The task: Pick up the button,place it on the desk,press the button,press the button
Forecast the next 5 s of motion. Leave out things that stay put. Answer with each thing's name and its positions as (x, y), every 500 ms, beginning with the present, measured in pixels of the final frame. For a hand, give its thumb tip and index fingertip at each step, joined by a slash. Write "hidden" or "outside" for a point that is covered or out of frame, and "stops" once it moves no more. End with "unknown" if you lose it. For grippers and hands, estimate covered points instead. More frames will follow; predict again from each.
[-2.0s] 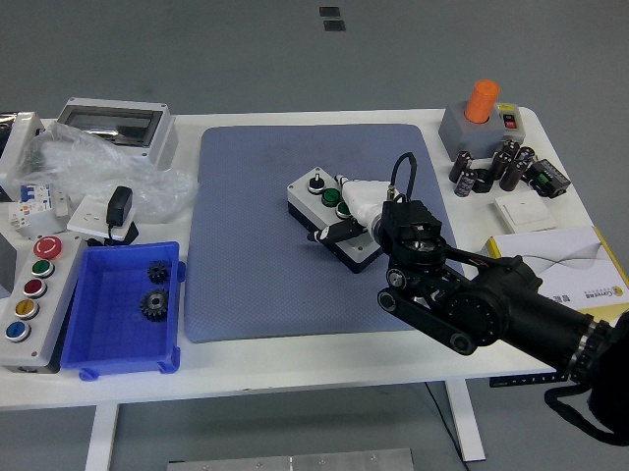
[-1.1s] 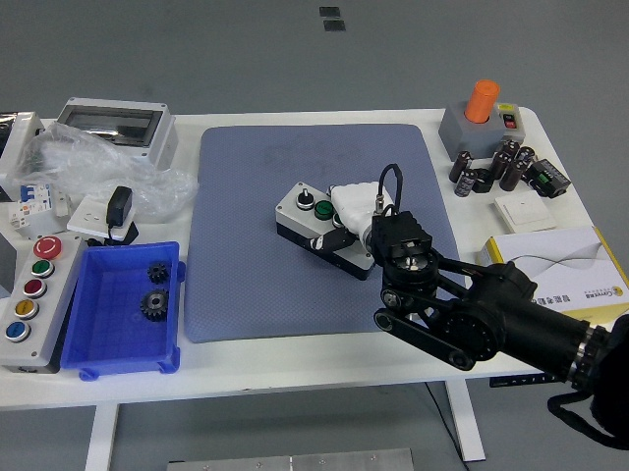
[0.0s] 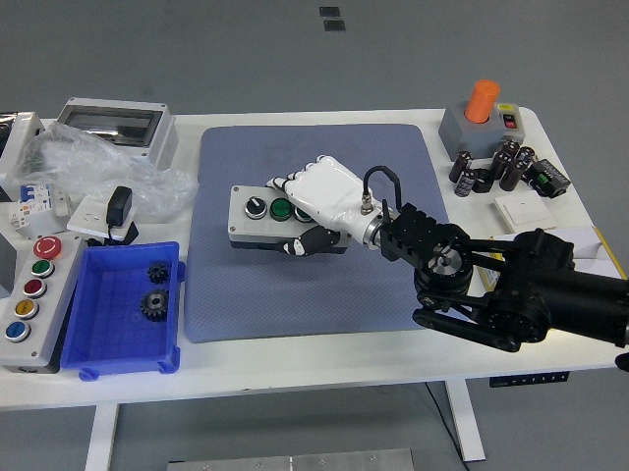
grey push-button box: (289, 220) (293, 233) (304, 244) (308, 243) (314, 240) (319, 245) stops
white five-fingered robot hand: (279, 247)/(267, 184) (283, 258)/(270, 198) (295, 268)/(283, 209) (298, 266)/(287, 209) (309, 266)/(290, 210) (311, 277)/(296, 214) (302, 269)/(303, 201) (307, 265)/(316, 197) (313, 269)/(326, 202) (310, 246)/(326, 179) (355, 236)/(372, 169)

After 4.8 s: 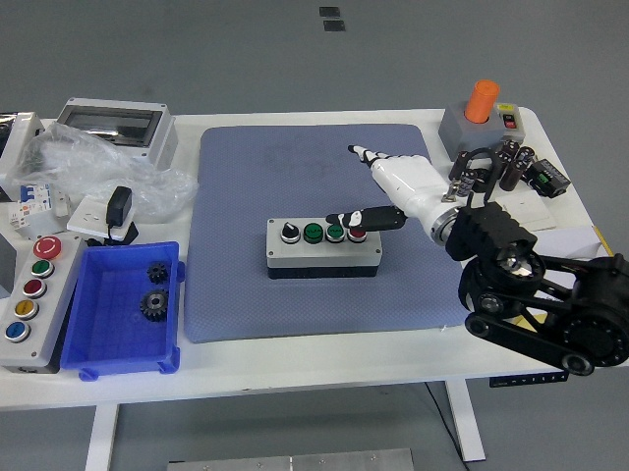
white five-fingered robot hand: (327, 218)/(348, 148) (397, 262)/(409, 199) (396, 244)/(371, 209) (371, 268)/(344, 235) (379, 259)/(367, 223) (379, 274)/(359, 234) (377, 230)/(357, 185) (431, 134)/(432, 96) outside outside outside

